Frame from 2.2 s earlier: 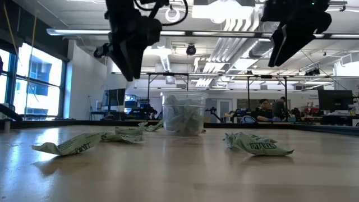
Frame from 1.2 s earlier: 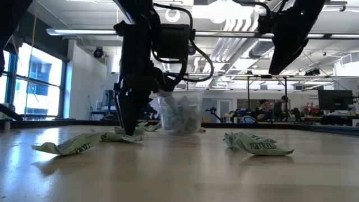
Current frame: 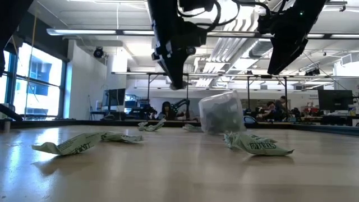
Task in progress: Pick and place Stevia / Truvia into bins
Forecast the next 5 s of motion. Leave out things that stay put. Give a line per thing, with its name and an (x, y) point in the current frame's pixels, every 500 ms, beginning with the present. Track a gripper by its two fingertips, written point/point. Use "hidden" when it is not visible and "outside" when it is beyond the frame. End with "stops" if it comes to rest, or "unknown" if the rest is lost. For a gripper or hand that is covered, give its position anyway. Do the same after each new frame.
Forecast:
clear plastic tub: (222, 113) (222, 113) (217, 113) (206, 113) (196, 114) stops
green sweetener packet: (178, 86) (165, 89) (154, 91) (146, 91) (137, 91) (144, 90) (181, 77) (195, 93) (199, 102) stops
green sweetener packet: (234, 117) (252, 126) (262, 132) (262, 132) (262, 132) (262, 132) (262, 132) (262, 132) (262, 132) (262, 133) (245, 112)
robot's left gripper: (180, 87)/(180, 87) (173, 89)/(173, 89) (146, 100)/(146, 100) (132, 93)/(133, 93) (135, 93)/(136, 93) (143, 95)/(143, 95) (188, 72)/(189, 72) (191, 80)/(196, 73) (148, 79)/(150, 74) (143, 68)/(146, 62) (131, 74)/(132, 72)
robot's right gripper: (270, 73)/(274, 75) (248, 101)/(250, 100) (214, 88)/(216, 89) (185, 92)/(187, 93) (194, 100)/(195, 102) (194, 87)/(194, 91) (228, 68)/(228, 69) (263, 87)/(262, 88) (269, 108)/(262, 107) (274, 138)/(262, 133) (267, 123)/(267, 123)

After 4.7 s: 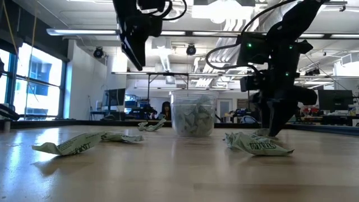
green sweetener packet: (263, 133) (234, 98) (210, 72) (205, 82) (201, 92) (197, 100) stops
robot's left gripper: (141, 70)/(144, 66) (128, 77)/(130, 74) (128, 93)/(130, 89) (135, 93)/(137, 89) (138, 93)/(140, 88) (138, 93)/(140, 88) (141, 92)/(142, 87) (151, 87)/(155, 81) (149, 79)/(156, 75) (138, 111)/(148, 110) (139, 118)/(149, 117)
robot's right gripper: (278, 139)/(271, 136) (242, 91)/(242, 91) (200, 75)/(200, 77) (193, 78)/(194, 83) (195, 111)/(195, 113) (200, 86)/(199, 88) (213, 60)/(212, 61) (237, 33)/(237, 35) (266, 54)/(267, 56) (267, 58)/(268, 60) (266, 58)/(267, 60)

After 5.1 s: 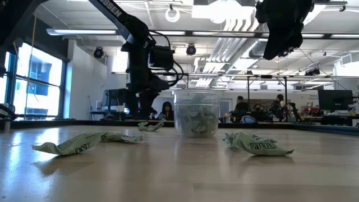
green sweetener packet: (144, 126) (145, 126) (138, 126) (170, 90) (198, 99) (202, 102) (204, 101) stops
robot's left gripper: (136, 120)/(146, 120) (143, 127)/(150, 125) (144, 126)/(144, 126) (185, 74)/(185, 73) (202, 99)/(203, 98) (206, 100)/(210, 97) (192, 73)/(198, 66) (152, 97)/(154, 95) (155, 120)/(160, 120) (157, 129)/(161, 130) (158, 108)/(158, 108)

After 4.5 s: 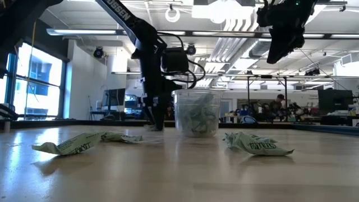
green sweetener packet: (151, 128) (149, 127) (147, 126) (145, 125) (145, 125) (144, 125) (143, 126) (157, 103) (191, 84) (201, 100) (201, 101)
robot's left gripper: (157, 129)/(161, 130) (158, 108)/(158, 108) (154, 104)/(158, 102) (143, 113)/(150, 113) (144, 117)/(152, 115) (143, 123)/(147, 122) (146, 125)/(147, 125) (165, 93)/(165, 93) (195, 75)/(197, 74) (169, 75)/(177, 67) (147, 70)/(150, 65)
robot's right gripper: (270, 63)/(271, 64) (270, 63)/(271, 64) (270, 63)/(271, 64) (270, 63)/(271, 64) (270, 63)/(271, 64) (270, 63)/(271, 64) (269, 63)/(271, 64) (269, 63)/(271, 64) (269, 63)/(270, 64) (272, 63)/(272, 64) (250, 58)/(251, 59)

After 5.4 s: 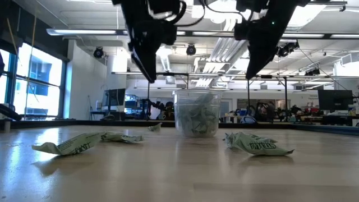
green sweetener packet: (155, 127) (155, 127) (155, 127) (153, 128) (149, 118) (159, 96) (185, 81) (194, 90) (194, 101) stops
robot's left gripper: (152, 82)/(154, 80) (153, 106)/(152, 105) (156, 117)/(150, 120) (157, 130)/(152, 132) (150, 132)/(149, 132) (182, 65)/(182, 64) (205, 50)/(205, 49) (201, 89)/(204, 81) (166, 42)/(168, 32) (139, 22)/(141, 14) (122, 25)/(124, 18)
robot's right gripper: (248, 78)/(249, 79) (232, 78)/(234, 79) (233, 78)/(236, 80) (235, 79)/(238, 81) (237, 80)/(239, 82) (237, 80)/(239, 82) (249, 84)/(250, 85) (253, 80)/(253, 82) (234, 76)/(234, 77) (219, 111)/(219, 112) (204, 121)/(203, 120)

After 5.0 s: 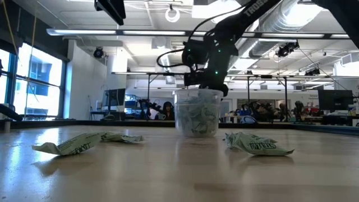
green sweetener packet: hidden hidden hidden hidden hidden hidden hidden (209, 111) (214, 65) (216, 46) (193, 64)
robot's left gripper: (122, 25)/(124, 18) (124, 25)/(125, 20) (124, 26)/(126, 21) (124, 26)/(126, 21) (125, 25)/(126, 21) (125, 25)/(126, 21) (126, 25)/(127, 21) (131, 27)/(134, 24) (133, 35)/(136, 32) (131, 36)/(137, 31) (130, 25)/(138, 20)
robot's right gripper: (204, 121)/(203, 120) (204, 124)/(203, 123) (205, 130)/(204, 129) (206, 123)/(206, 125) (206, 125)/(205, 126) (204, 129)/(203, 130) (206, 130)/(206, 130) (217, 116)/(217, 116) (221, 62)/(221, 62) (234, 36)/(234, 36) (213, 57)/(213, 57)

